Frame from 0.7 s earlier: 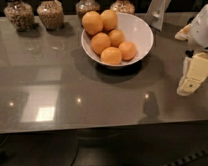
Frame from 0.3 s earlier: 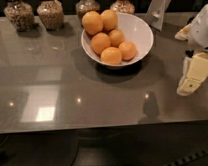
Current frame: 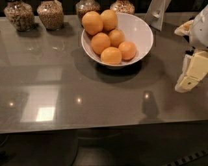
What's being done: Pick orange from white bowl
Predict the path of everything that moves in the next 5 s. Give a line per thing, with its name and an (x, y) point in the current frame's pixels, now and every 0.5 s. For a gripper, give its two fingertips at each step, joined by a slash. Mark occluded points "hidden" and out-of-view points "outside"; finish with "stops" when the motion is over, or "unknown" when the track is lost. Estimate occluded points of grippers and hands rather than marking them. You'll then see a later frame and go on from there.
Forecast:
robot gripper: (179, 89)/(176, 32) (163, 62)/(163, 8) (153, 45)/(156, 0) (147, 37)/(151, 0) (141, 41)/(147, 0) (134, 46)/(141, 6) (131, 49)/(136, 17) (129, 51)/(134, 23) (128, 54)/(132, 28) (127, 57)/(130, 33) (125, 59)/(129, 38)

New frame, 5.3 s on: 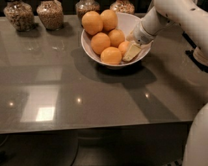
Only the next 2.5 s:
orange: (109, 20) (108, 20) (108, 20) (110, 21) (110, 25) (110, 28)
orange: (116, 38) (116, 38) (115, 38) (116, 39) (117, 42) (118, 45)

